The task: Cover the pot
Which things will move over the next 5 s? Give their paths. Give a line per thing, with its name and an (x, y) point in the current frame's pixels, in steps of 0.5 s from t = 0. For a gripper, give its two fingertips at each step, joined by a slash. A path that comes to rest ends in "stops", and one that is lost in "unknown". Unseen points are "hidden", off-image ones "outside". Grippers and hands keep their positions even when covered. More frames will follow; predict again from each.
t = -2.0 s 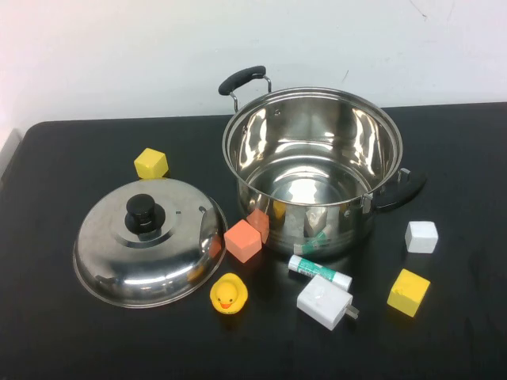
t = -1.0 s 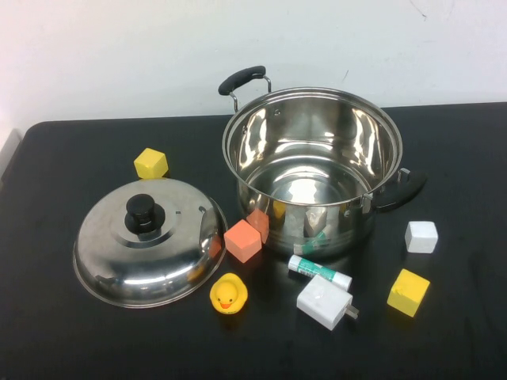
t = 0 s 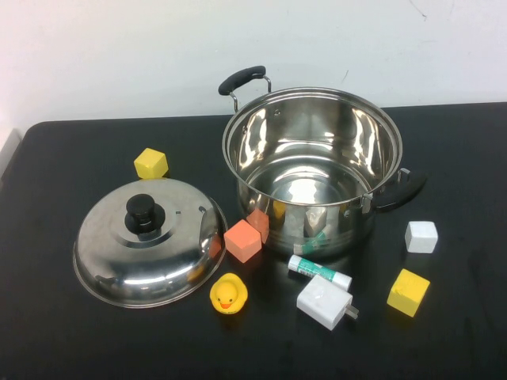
robot's left gripper: (14, 378)/(14, 378) (14, 378)/(14, 378) (14, 378)/(14, 378) outside outside outside outside outside (1, 87)/(1, 87) (103, 148)/(112, 149) (131, 181)/(167, 186)

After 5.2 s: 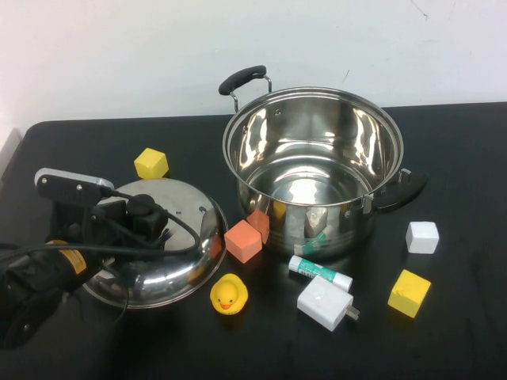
steel lid with black knob: (150, 242) (141, 236) (113, 169) (188, 90) (290, 103) (309, 127) (316, 133) (318, 135) (316, 137) (315, 139) (314, 141)
robot's left gripper: (135, 196)/(170, 202) (139, 190)/(161, 193) (88, 116)/(117, 120) outside/(196, 1) (317, 40)/(343, 50) (329, 86)/(350, 98) (331, 80)/(353, 89) (329, 84)/(352, 92) (331, 88)/(354, 97) (329, 94)/(352, 102) (326, 95)/(352, 107)

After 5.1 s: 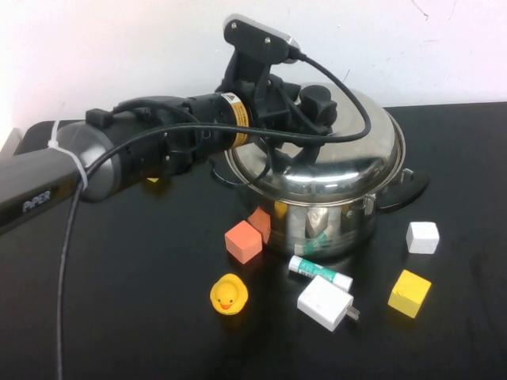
steel lid with black knob: (314, 141) (304, 139) stops
steel pot with black handles: (315, 169) (305, 165) (301, 163) stops
robot's left gripper: (317, 89)/(347, 102) outside outside outside outside outside outside outside outside (10, 378)/(10, 378) (9, 378)/(9, 378)

